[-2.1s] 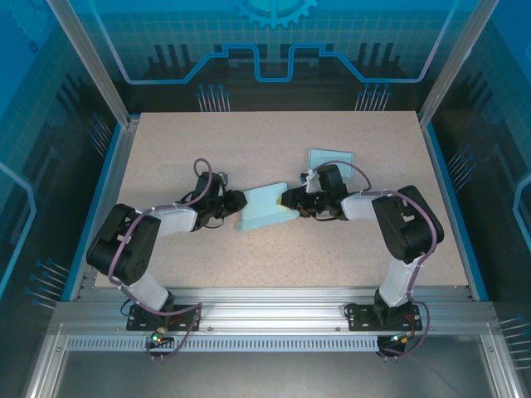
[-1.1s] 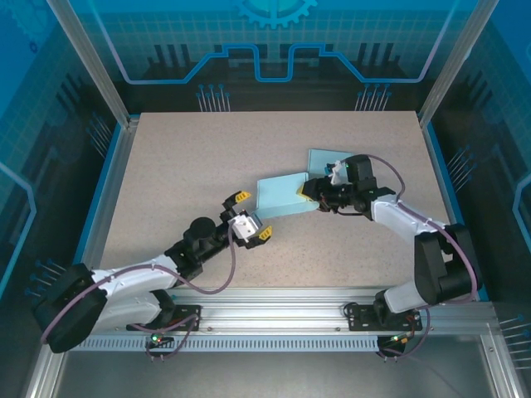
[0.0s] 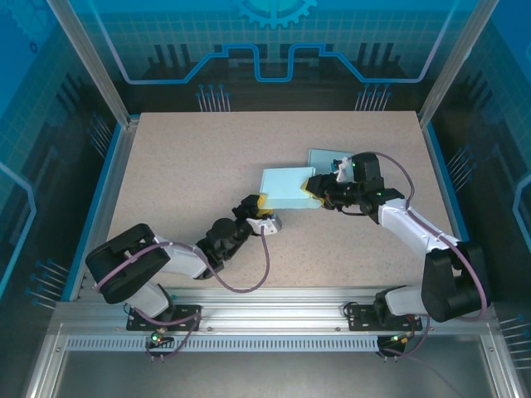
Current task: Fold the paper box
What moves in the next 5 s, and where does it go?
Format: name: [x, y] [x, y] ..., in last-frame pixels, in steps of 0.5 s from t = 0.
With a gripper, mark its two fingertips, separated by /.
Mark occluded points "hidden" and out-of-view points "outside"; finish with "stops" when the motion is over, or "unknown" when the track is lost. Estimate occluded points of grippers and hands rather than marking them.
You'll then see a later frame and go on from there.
light blue paper box: [289, 188] [285, 192] [285, 192] [285, 188] [284, 187] [279, 195] [275, 207] stops
robot's left gripper: [264, 195]/[269, 202] [253, 194]/[264, 212] [256, 195]/[268, 221] [262, 183]/[271, 197] [266, 188]/[270, 197] [258, 196]/[262, 206] [255, 213]/[258, 226] [257, 217]/[260, 227] [261, 211]/[265, 222] [259, 204]/[265, 221] [250, 190]/[262, 216]
robot's right gripper: [303, 188]/[309, 195] [302, 192]/[307, 198] [302, 192]/[306, 198] [302, 189]/[306, 195] [301, 186]/[308, 195] [311, 182]/[325, 198] [324, 183]/[343, 192] [316, 195]/[339, 194] [312, 201]/[333, 199] [304, 199]/[321, 195] [295, 188]/[309, 182]

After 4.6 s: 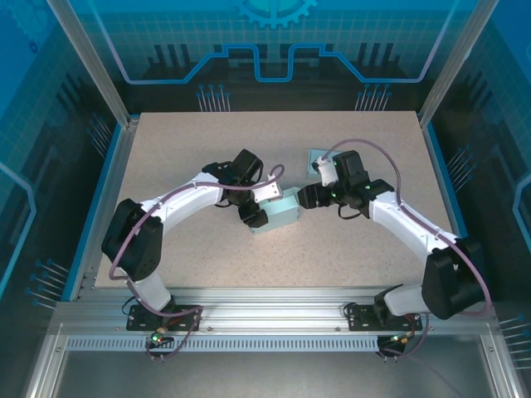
light blue paper box: [274, 211] [273, 211] [273, 211] [273, 211] [273, 211] [273, 212] [273, 212] [274, 212] [273, 218] [274, 224] [277, 212]
robot's left gripper: [257, 202]/[264, 221] [245, 186]/[261, 211] [224, 200]/[242, 211] [229, 205]/[246, 215] [237, 205]/[247, 211] [242, 205]/[246, 207] [248, 205]/[248, 205] [248, 204]/[249, 204] [245, 207]/[247, 207] [247, 209]/[247, 209] [258, 189]/[258, 189]
robot's right gripper: [300, 196]/[317, 191] [294, 189]/[307, 183] [293, 191]/[306, 184] [293, 194]/[304, 188] [291, 193]/[299, 188] [295, 193]/[301, 190] [294, 194]/[296, 193] [295, 193]/[296, 193] [292, 197]/[293, 197] [295, 203]/[296, 202] [305, 190]/[306, 190]

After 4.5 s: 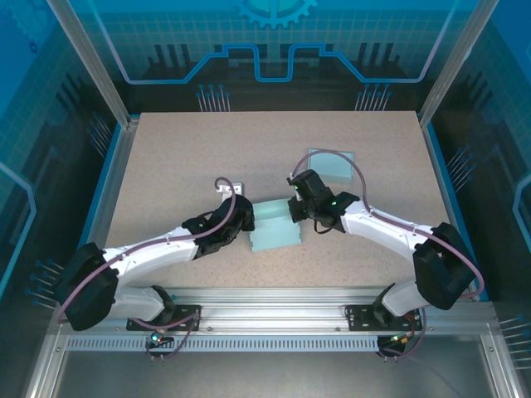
light blue paper box: [274, 224] [277, 212] [280, 200] stops
robot's left gripper: [246, 209]/[247, 209] [258, 189]/[258, 189] [261, 176]/[262, 176] [258, 182]/[259, 182] stops
robot's right gripper: [295, 203]/[296, 203] [305, 190]/[305, 190] [307, 184]/[307, 183] [305, 182]/[306, 182] [305, 181]/[305, 181] [305, 181]/[305, 181] [306, 184]/[307, 184] stops

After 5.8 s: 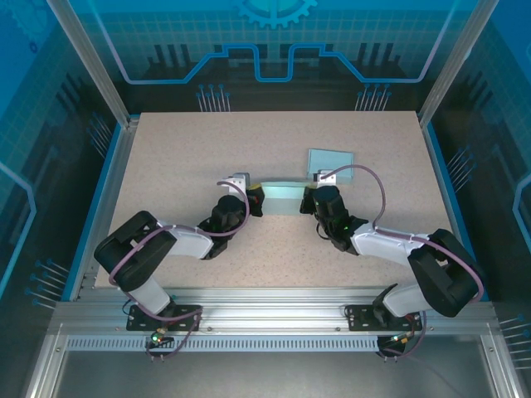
robot's left gripper: [261, 188]/[261, 188] [258, 197]/[272, 199] [241, 191]/[266, 190] [243, 195]/[266, 191] [246, 196]/[268, 191] [249, 199]/[270, 194] [249, 200]/[270, 194] [254, 199]/[264, 196] [249, 200]/[262, 197] [258, 175]/[280, 191] [271, 182]/[283, 207]
robot's right gripper: [309, 188]/[309, 188] [307, 192]/[308, 192] [305, 193]/[305, 193] [304, 193]/[305, 193] [297, 200]/[315, 198] [290, 189]/[319, 187] [292, 196]/[317, 199] [296, 198]/[306, 199] [303, 194]/[305, 195] stops

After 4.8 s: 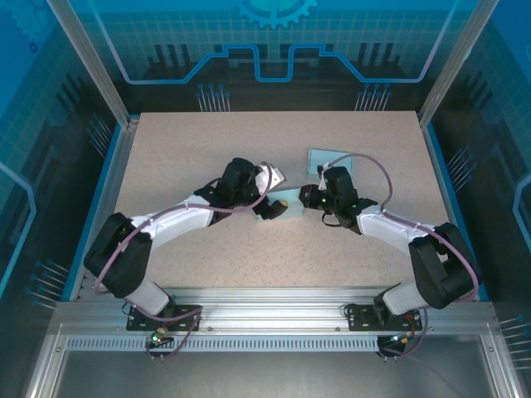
light blue paper box: [279, 203] [279, 202] [274, 192] [269, 181] [265, 171] stops
robot's left gripper: [268, 179]/[284, 203] [271, 189]/[279, 207] [273, 194]/[276, 204] [258, 179]/[262, 190] [256, 166]/[261, 176] [260, 166]/[263, 176] [261, 167]/[266, 189] [259, 164]/[269, 185] [198, 153]/[229, 163] [156, 189]/[189, 187] [158, 194]/[188, 191]
robot's right gripper: [302, 193]/[305, 193] [302, 193]/[305, 194] [304, 193]/[307, 193] [312, 197]/[339, 201] [338, 202]/[369, 207] [343, 203]/[375, 208] [341, 203]/[372, 208] [346, 202]/[377, 207] [353, 202]/[385, 206] [354, 199]/[386, 200] [350, 189]/[380, 185]

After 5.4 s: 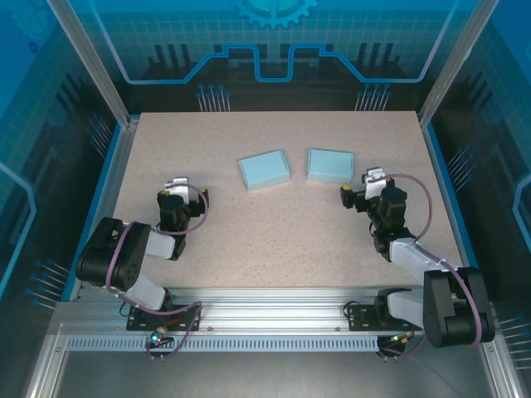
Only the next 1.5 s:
robot's right gripper: [347, 185]/[376, 178] [343, 191]/[372, 183] [335, 194]/[361, 185] [343, 188]/[370, 183]

